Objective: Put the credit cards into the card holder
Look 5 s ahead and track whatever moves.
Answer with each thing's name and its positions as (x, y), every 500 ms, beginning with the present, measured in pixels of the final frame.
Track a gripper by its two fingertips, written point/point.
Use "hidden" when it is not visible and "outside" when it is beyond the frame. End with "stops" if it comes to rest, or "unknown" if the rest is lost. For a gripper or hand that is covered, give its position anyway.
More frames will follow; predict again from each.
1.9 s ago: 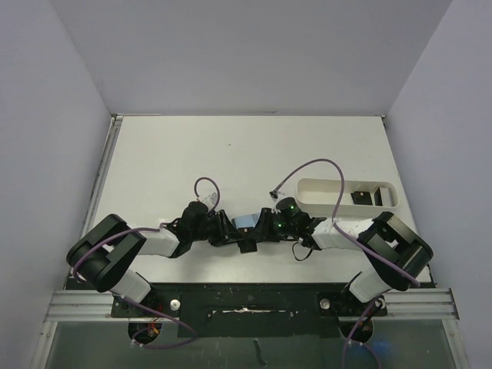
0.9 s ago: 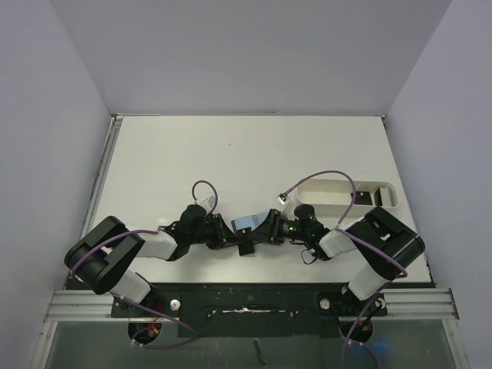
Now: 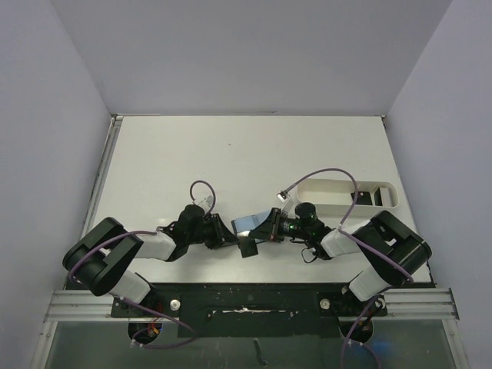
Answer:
black credit card: (247, 244) (247, 245) (245, 246) (244, 245) (243, 240) (247, 238) (248, 239) (248, 239) (247, 239) (244, 239) (245, 233)
black credit card: (248, 244) (247, 245) (246, 246) (245, 245) (244, 239) (250, 238) (250, 238) (251, 238) (252, 238) (260, 235) (281, 221)
robot's left gripper: (238, 241)/(239, 240) (235, 242)/(240, 239) (237, 241)/(241, 239) (239, 240)/(240, 240) (238, 233)/(238, 233) (243, 232)/(243, 232) (243, 233)/(243, 233) (243, 232)/(243, 232) (241, 231)/(241, 231) (237, 233)/(237, 233) (239, 228)/(239, 228)
robot's right gripper: (249, 235)/(249, 235) (247, 232)/(253, 233) (247, 236)/(249, 236) (248, 240)/(250, 240) (251, 233)/(256, 233) (250, 228)/(251, 228) (252, 230)/(252, 230) (253, 229)/(253, 229) (256, 228)/(256, 228) (262, 226)/(262, 226) (283, 204)/(283, 204)

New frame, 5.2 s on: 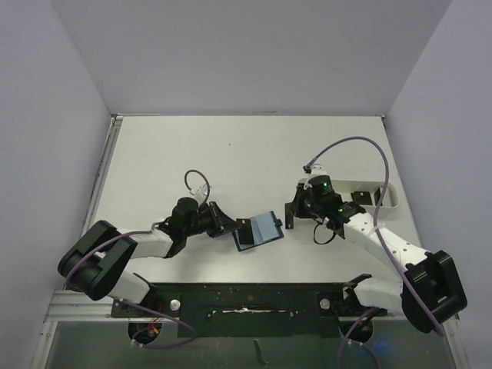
blue card holder: (258, 231) (255, 232) (245, 233) stops
black credit card: (289, 216) (287, 228) (281, 237) (275, 231) (269, 230) (266, 229) (269, 229) (270, 228) (274, 228) (277, 232) (275, 235)
robot's right gripper: (290, 208)/(290, 208) (283, 218)/(283, 218) (281, 227)/(281, 227) (268, 212)/(268, 212) (267, 219)/(267, 219) (268, 219)/(268, 219) (271, 220)/(271, 220) (272, 220)/(272, 220) (276, 218)/(276, 218) (280, 223)/(280, 223) (277, 226)/(277, 226)

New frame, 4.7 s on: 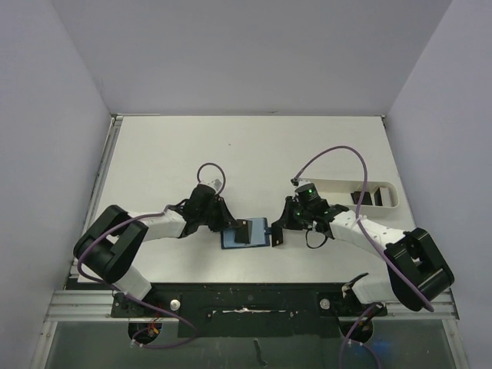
black credit card: (243, 231) (242, 231) (243, 231) (244, 231) (248, 232) (253, 232) (256, 232) (256, 233) (255, 233) (257, 233) (260, 234)
black credit card: (277, 234) (274, 236) (272, 239) (279, 238) (278, 238) (275, 239) (278, 238) (280, 238) (271, 226) (253, 224) (251, 230)
robot's left gripper: (238, 226)/(238, 226) (237, 225)/(237, 225) (237, 226)/(240, 225) (233, 227)/(239, 225) (236, 228)/(243, 226) (247, 228)/(253, 226) (247, 229)/(253, 227) (252, 228)/(258, 225) (230, 219)/(236, 217) (222, 232)/(225, 231) (222, 231)/(224, 230)
robot's right gripper: (279, 224)/(279, 224) (276, 227)/(276, 227) (274, 229)/(274, 229) (282, 228)/(282, 228) (280, 227)/(280, 227) (274, 229)/(274, 229) (279, 228)/(279, 228) (279, 229)/(279, 229) (274, 216)/(274, 216) (249, 211)/(249, 211) (250, 220)/(250, 220)

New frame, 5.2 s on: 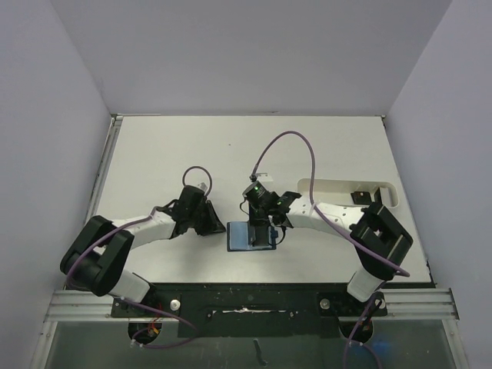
robot's left gripper: (223, 230)/(224, 229) (232, 221)/(232, 221) (239, 231)/(239, 231) (238, 230)/(238, 230) (232, 230)/(236, 228) (230, 231)/(233, 229) stops
robot's right gripper: (252, 221)/(252, 221) (253, 220)/(253, 220) (255, 221)/(255, 221) (259, 224)/(259, 224) (262, 218)/(262, 218) (253, 218)/(253, 218) stops

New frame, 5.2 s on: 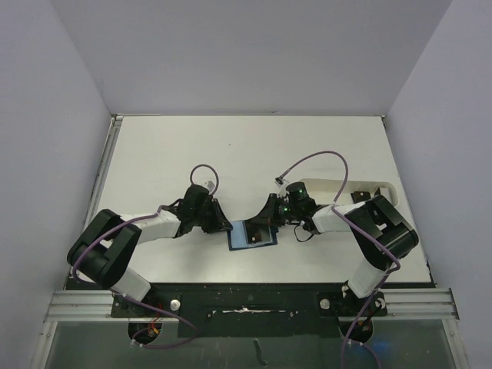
black credit card: (254, 231) (254, 232) (251, 233) (248, 234) (247, 234) (245, 234) (243, 234) (242, 234) stops
robot's right gripper: (253, 222)/(253, 222) (254, 222)/(259, 224) (249, 227)/(258, 228) (247, 228)/(256, 229) (248, 229)/(258, 230) (238, 231)/(247, 232) (245, 232)/(250, 232) (240, 231)/(248, 231) (244, 230)/(246, 230) stops

